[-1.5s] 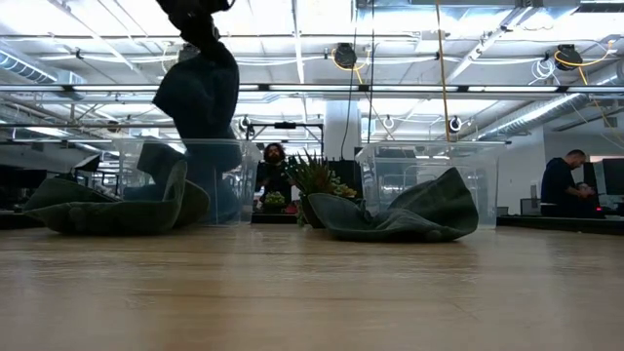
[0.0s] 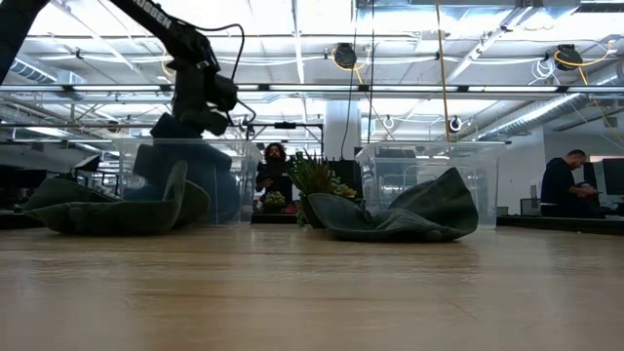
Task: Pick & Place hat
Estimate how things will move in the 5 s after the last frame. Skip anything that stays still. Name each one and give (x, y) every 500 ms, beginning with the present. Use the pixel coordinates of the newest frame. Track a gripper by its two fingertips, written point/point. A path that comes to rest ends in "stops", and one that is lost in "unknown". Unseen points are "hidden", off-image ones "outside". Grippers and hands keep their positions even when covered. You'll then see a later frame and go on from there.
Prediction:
robot's left gripper: (179, 166)/(179, 166) (173, 190)/(174, 190) (174, 187)/(181, 186) (185, 159)/(201, 156) (183, 125)/(200, 119) (206, 80)/(218, 67) (214, 36)/(215, 9) outside (168, 19)/outside (174, 102)/(202, 92) (180, 160)/(213, 156)

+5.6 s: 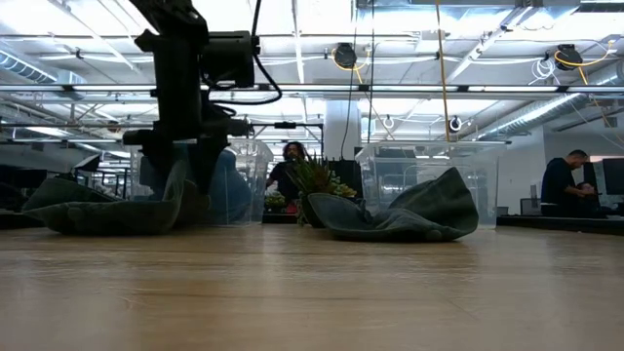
green baseball cap: (117, 205) (118, 205) (129, 197) (170, 145) (251, 50) (274, 10) (272, 0) hidden hidden hidden hidden
robot's left gripper: (173, 193)/(200, 193) (171, 205)/(189, 205) (172, 205)/(174, 204) (211, 131)/(212, 130) outside outside outside outside outside outside outside

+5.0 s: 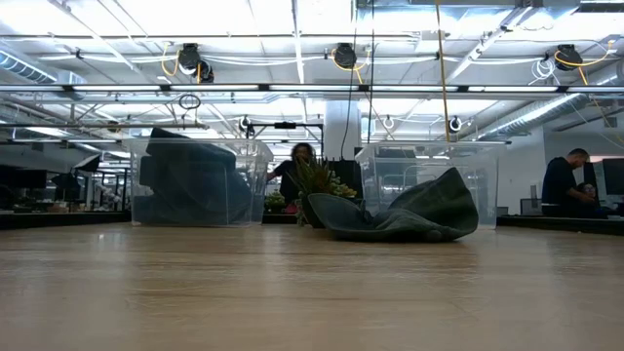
green baseball cap: hidden hidden hidden hidden hidden (409, 0) (425, 6) (445, 14) (431, 47) (425, 91) (423, 131)
robot's right gripper: outside outside outside outside outside outside outside outside (411, 10)/(411, 10) (411, 54)/(411, 54) (406, 92)/(405, 92)

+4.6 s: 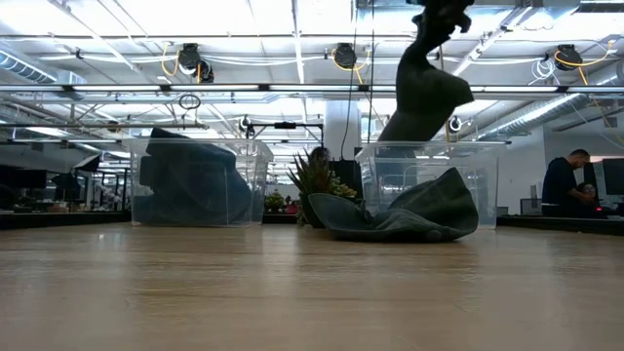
green baseball cap: (424, 100) (423, 139) (422, 156) (421, 168) (429, 177) stops
robot's right gripper: (410, 62)/(410, 62) (406, 98)/(406, 98) (403, 121)/(402, 121) (402, 141)/(402, 141) (420, 172)/(420, 171) (423, 178)/(423, 178) (426, 176)/(426, 175) (429, 157)/(430, 149) (429, 125)/(434, 118) (415, 80)/(420, 82) (413, 64)/(413, 69)

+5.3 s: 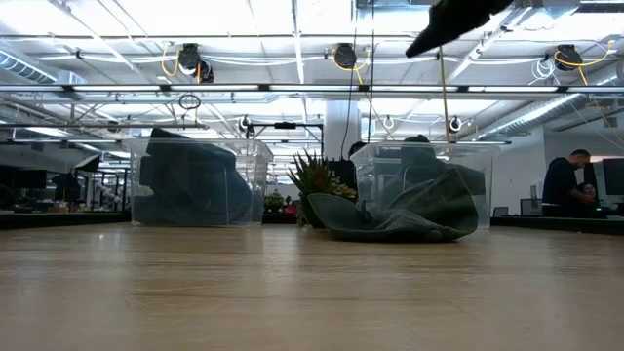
green baseball cap: (398, 210) (398, 210) (398, 210) (398, 210) (398, 210) (398, 210) (397, 209) (389, 162) (355, 83) (347, 26) (354, 2)
robot's left gripper: outside outside outside outside outside outside outside outside outside (166, 22)/(161, 2) (154, 56)/(151, 39)
robot's right gripper: (411, 58)/(406, 62) (405, 56)/(390, 56) (416, 104)/(396, 101) (428, 156)/(403, 148) (432, 236)/(408, 210) (425, 246)/(410, 220) (417, 238)/(416, 237) (396, 119)/(396, 119) (377, 21)/(377, 21) outside outside

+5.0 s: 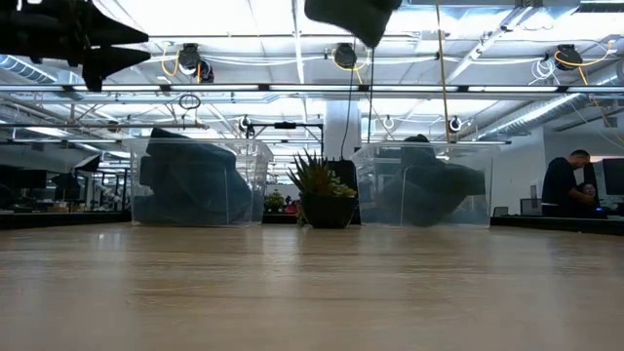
green baseball cap: (430, 180) (430, 180) (430, 180) (430, 180) (430, 180) (430, 181) (430, 184) (430, 187) (429, 191) stops
green baseball cap: (354, 0) (394, 31) (402, 47) (400, 54) (408, 75) (417, 101) (422, 127) (427, 151) (436, 173) (437, 178) (437, 178)
robot's left gripper: (153, 58)/(151, 40) (153, 75)/(154, 59) (144, 102)/(151, 88) (161, 114)/(166, 101) (162, 122)/(167, 109) (166, 117)/(168, 102) stops
robot's right gripper: outside outside (402, 10)/(402, 10) (399, 11)/(399, 11) (413, 27)/(413, 27) (401, 57)/(401, 57) (410, 70)/(410, 70) (425, 110)/(425, 110) (448, 157)/(448, 157) (447, 175)/(449, 174) (430, 147)/(452, 143)

